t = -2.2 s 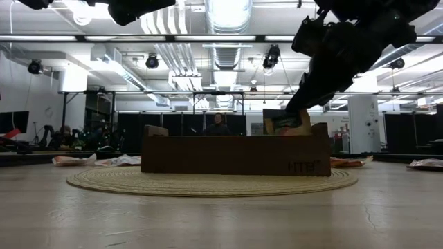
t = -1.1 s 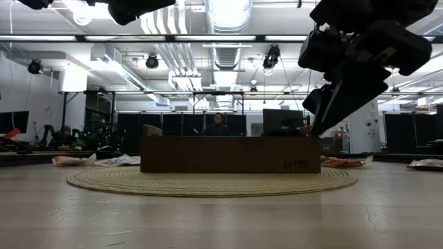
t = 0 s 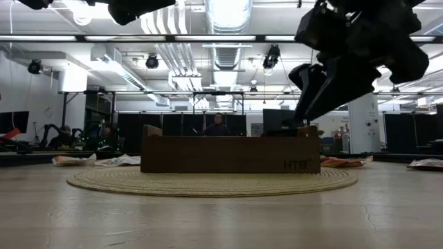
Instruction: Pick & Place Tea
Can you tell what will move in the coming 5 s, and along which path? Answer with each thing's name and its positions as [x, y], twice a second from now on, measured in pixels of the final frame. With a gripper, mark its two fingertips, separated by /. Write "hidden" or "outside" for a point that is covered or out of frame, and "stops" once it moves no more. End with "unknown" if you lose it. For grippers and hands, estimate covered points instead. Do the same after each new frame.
orange tea packet: [282, 151] hidden [276, 137] [276, 139] [276, 141] hidden hidden hidden hidden hidden hidden
robot's right gripper: [307, 120]/[296, 120] [287, 134]/[282, 132] [279, 120]/[279, 120] [271, 128]/[271, 128] [277, 134]/[277, 134] [278, 129]/[275, 125] [277, 125]/[273, 122] [269, 145]/[265, 140] [264, 142]/[264, 141] [270, 141]/[270, 140] [274, 137]/[274, 137]

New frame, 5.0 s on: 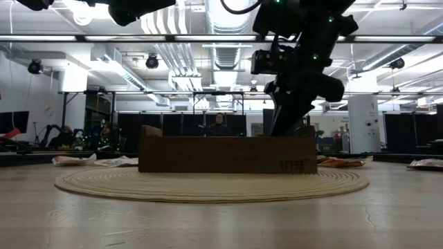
orange tea packet: [349, 163] [349, 163] [349, 163] [349, 163] [349, 163] [349, 163] [349, 163] [349, 163] [351, 162] [353, 161] [352, 154]
robot's right gripper: [274, 137]/[274, 137] [277, 132]/[277, 132] [273, 122]/[273, 122] [276, 121]/[276, 121] [277, 122]/[276, 121] [289, 106]/[286, 103] [329, 111]/[329, 109] [356, 137]/[363, 136] [353, 161]/[364, 160] [354, 167]/[358, 167] [353, 152]/[353, 152]

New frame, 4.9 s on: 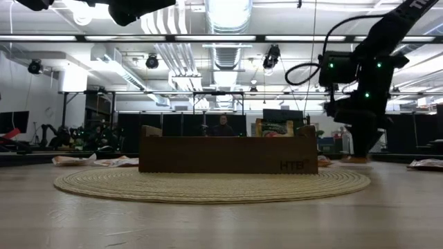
orange tea packet: [355, 160] [331, 115] [304, 89] [285, 100] [277, 108] [274, 128] [273, 142] stops
robot's right gripper: [356, 159]/[356, 159] [328, 113]/[328, 113] [305, 80]/[305, 80] [279, 95]/[278, 95] [273, 103]/[273, 103] [275, 104]/[272, 100] [281, 108]/[276, 99] [298, 95]/[295, 88] [288, 100]/[284, 96] [306, 117]/[308, 114] [309, 120]/[317, 120]

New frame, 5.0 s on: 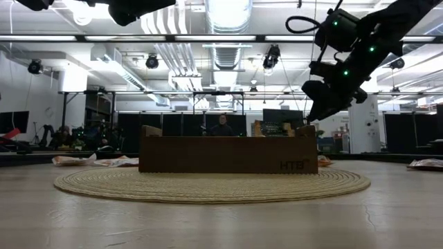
orange tea packet: [316, 160] [316, 160] [316, 161] [319, 160] [316, 133] [301, 74] [296, 57] [278, 47] [271, 45] stops
robot's left gripper: outside outside outside outside outside outside outside [237, 6]/outside [256, 26]/[264, 21] [253, 35]/[261, 33] [258, 35]/[266, 31]
robot's right gripper: [309, 120]/[317, 120] [321, 143]/[329, 143] [317, 162]/[326, 162] [320, 168]/[321, 168] [310, 132]/[310, 132] [297, 78]/[297, 78] [297, 54]/[297, 54] [278, 45]/[278, 45] [275, 42]/[275, 42] stops

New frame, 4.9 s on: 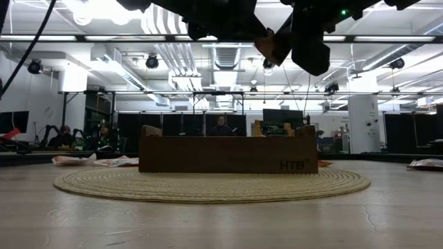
orange tea packet: [269, 46] [267, 45] [266, 43] [259, 38] [247, 31] hidden hidden hidden hidden hidden hidden
robot's left gripper: [256, 35]/[264, 32] [257, 39]/[263, 37] [261, 38]/[262, 38] [259, 38]/[260, 38] [237, 22]/[238, 22] outside outside outside outside outside outside
robot's right gripper: [274, 39]/[274, 39] [270, 38]/[270, 38] [270, 37]/[270, 36] [270, 31]/[277, 20] outside outside outside outside outside outside outside

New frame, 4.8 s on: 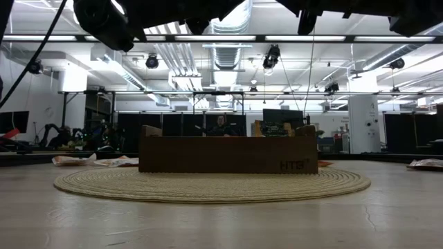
orange tea packet: hidden [273, 1] [279, 39] [282, 89] [283, 124] [282, 127] [282, 131] [282, 132] [278, 140] stops
robot's left gripper: outside outside [225, 2]/outside outside stops
robot's right gripper: outside [276, 5]/[276, 5] [285, 48]/[285, 48] [284, 105]/[284, 105] [290, 132]/[289, 132] [290, 133]/[290, 133] [292, 134]/[289, 133] [284, 116]/[280, 116] [279, 110]/[277, 107] [318, 99]/[317, 98] [364, 106]/[365, 107]

